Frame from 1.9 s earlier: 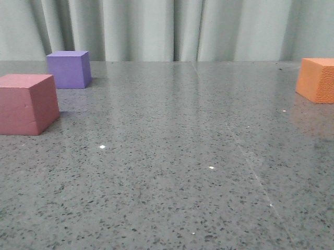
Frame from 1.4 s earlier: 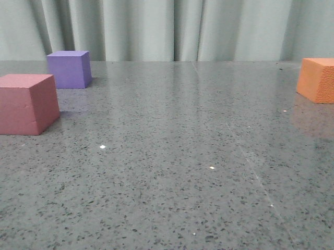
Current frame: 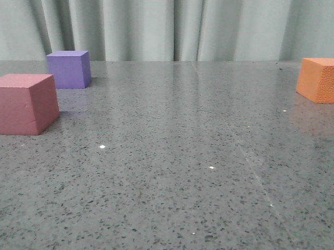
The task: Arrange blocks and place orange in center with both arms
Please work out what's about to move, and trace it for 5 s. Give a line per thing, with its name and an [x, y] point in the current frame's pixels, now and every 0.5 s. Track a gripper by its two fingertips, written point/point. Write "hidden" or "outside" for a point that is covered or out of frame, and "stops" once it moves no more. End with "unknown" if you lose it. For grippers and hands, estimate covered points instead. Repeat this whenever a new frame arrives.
orange block: [325, 80] [325, 80] [325, 80] [325, 80] [325, 80] [323, 72] [279, 47] [185, 36] [166, 66] [163, 76] [160, 80]
robot's right gripper: outside outside outside [313, 39]/outside [306, 68]/outside [310, 79]/outside [273, 34]/[302, 37] [168, 27]/[197, 35] [150, 65]/[179, 68] [147, 70]/[176, 74] [143, 69]/[178, 74]

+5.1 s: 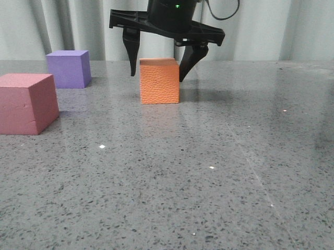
robot's right gripper: [142, 68]/[178, 73] outside outside outside outside outside outside outside outside stops

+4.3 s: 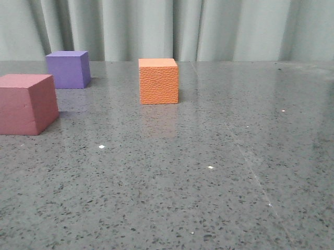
robot's left gripper: outside outside outside outside outside outside outside outside outside [147, 28]/[189, 21] [139, 41]/[180, 34]

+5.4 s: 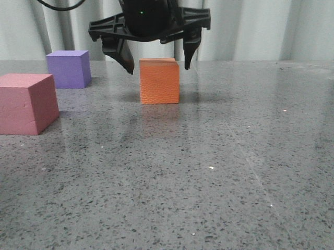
orange block: [159, 81] [158, 80] [139, 57] [95, 0] [30, 29] [43, 42] [53, 74] [51, 79] stops
robot's left gripper: [141, 66]/[181, 61] [146, 79]/[176, 76] [140, 49]/[165, 47] outside [24, 24]/[52, 23] [37, 37]/[63, 36] [48, 69]/[72, 68] [44, 75]/[69, 75] [44, 75]/[69, 75] [37, 74]/[80, 73] outside

